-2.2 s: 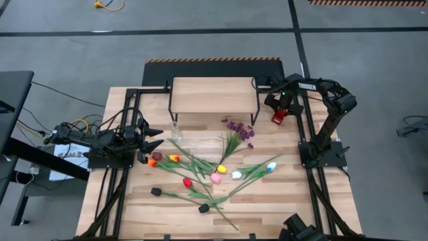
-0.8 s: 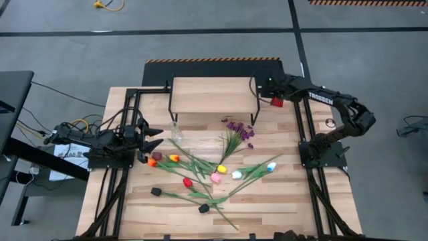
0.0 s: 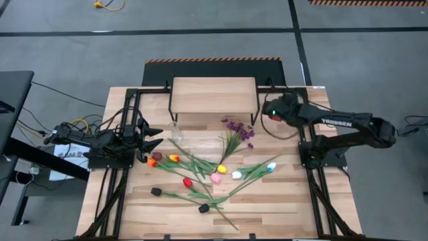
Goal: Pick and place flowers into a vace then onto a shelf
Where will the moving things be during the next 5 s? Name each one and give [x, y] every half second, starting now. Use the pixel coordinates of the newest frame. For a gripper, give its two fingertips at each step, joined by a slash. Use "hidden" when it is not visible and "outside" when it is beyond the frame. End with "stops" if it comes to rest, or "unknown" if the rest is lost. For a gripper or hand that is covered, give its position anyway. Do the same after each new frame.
red vase: [276, 113] [271, 118] [266, 127] [263, 130] [261, 133] [260, 134] [260, 134] [262, 134] [263, 132] stops
robot's right gripper: [273, 105]/[281, 106] [263, 117]/[272, 117] [261, 125]/[270, 124] [257, 130]/[266, 128] [255, 134]/[263, 132] [254, 133]/[262, 131] [256, 136]/[264, 134] [256, 132]/[265, 129] [257, 130]/[265, 127] [260, 125]/[268, 122] [258, 127]/[267, 123]

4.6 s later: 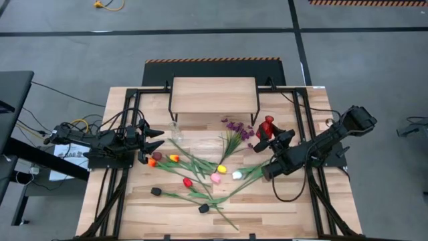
red vase: [265, 129] [263, 129] [262, 126] [261, 124] [259, 124] [259, 124] [258, 124] stops
robot's right gripper: [260, 125]/[268, 122] [257, 126]/[266, 123] [257, 121]/[266, 119] [255, 120]/[264, 119] [254, 120]/[263, 118] [253, 120]/[263, 119] stops

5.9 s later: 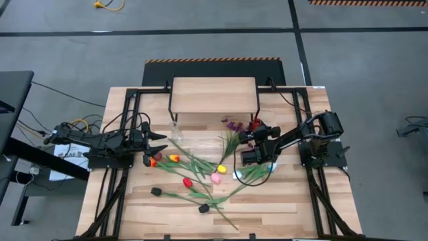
red vase: [254, 128] [257, 132] [259, 137] stops
robot's right gripper: [250, 122]/[260, 120] [250, 126]/[259, 123] [254, 131]/[264, 129] [255, 132]/[264, 129] [255, 133]/[265, 130] [254, 133]/[265, 129] [256, 131]/[267, 127] [263, 131]/[274, 124] [264, 168]/[265, 155] [265, 175]/[263, 163] [268, 178]/[265, 166]

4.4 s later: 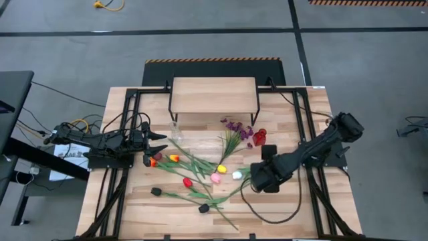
white and blue tulip: [255, 176] [255, 176] [255, 176] [255, 174] [256, 171] [251, 165] [244, 151] [240, 136] [237, 134] [234, 137] [231, 137]
robot's left gripper: [167, 137]/[168, 146] [167, 137]/[168, 146] [167, 137]/[168, 146] [167, 137]/[168, 146] [167, 137]/[168, 146] [167, 136]/[168, 144] [160, 127]/[160, 136] [147, 108]/[150, 111] [155, 113]/[157, 117] [188, 137]/[186, 144] [217, 145]/[216, 152]
robot's right gripper: [265, 173]/[264, 161] [267, 178]/[264, 167] [268, 176]/[266, 168] [267, 173]/[266, 172] [275, 168]/[275, 167] [264, 160]/[264, 160] [254, 146]/[254, 146] [250, 125]/[250, 124] [249, 127]/[249, 127] [240, 131]/[240, 130] [236, 125]/[236, 125]

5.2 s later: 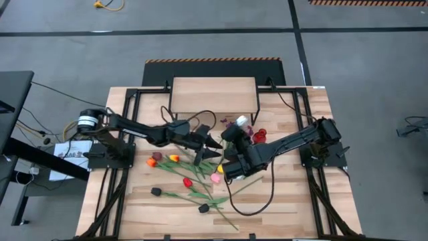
white and blue tulip: [230, 137] [233, 144] [230, 145] [227, 142] [226, 141] [227, 141] [226, 139] [225, 135] [221, 133] [218, 140] [219, 147]
robot's left gripper: [223, 148]/[222, 155] [222, 153]/[219, 160] [221, 143]/[221, 150] [222, 142]/[222, 149] [222, 144]/[222, 146] [222, 143]/[222, 143] [222, 144]/[222, 144] [222, 141]/[222, 141] [220, 136]/[220, 136] [219, 149]/[219, 149] [218, 154]/[218, 154]
robot's right gripper: [234, 125]/[233, 125] [239, 131]/[239, 131] [236, 134]/[236, 134] [229, 129]/[229, 129] [229, 129]/[229, 129] [229, 127]/[228, 126] [239, 126]/[234, 121] [248, 122]/[250, 114] [269, 115]/[276, 110] [233, 142]/[235, 136] [220, 152]/[220, 145]

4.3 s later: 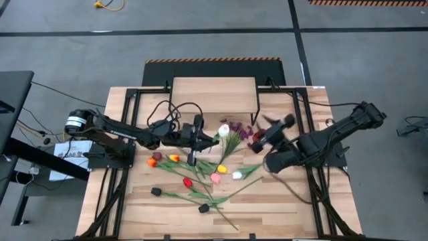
white and blue tulip: [218, 137] [219, 144] [220, 149] [221, 151] [222, 152] [226, 149] [252, 120] [266, 115] [268, 117] [268, 118] [267, 121]
robot's left gripper: [219, 143]/[219, 143] [218, 154]/[218, 154] [219, 153]/[219, 153] [219, 153]/[219, 153] [222, 148]/[222, 153] [219, 139]/[219, 148] [211, 131]/[211, 141] [195, 125]/[196, 134] [192, 130]/[192, 139] stops
robot's right gripper: [255, 121]/[261, 116] [225, 150]/[226, 144] [217, 155]/[217, 146] [218, 149]/[218, 148] [218, 148]/[218, 147] [224, 139]/[225, 137] [254, 110]/[255, 109] [268, 110]/[268, 109] [268, 109]/[269, 109] [269, 111]/[270, 110] [267, 115]/[268, 114]

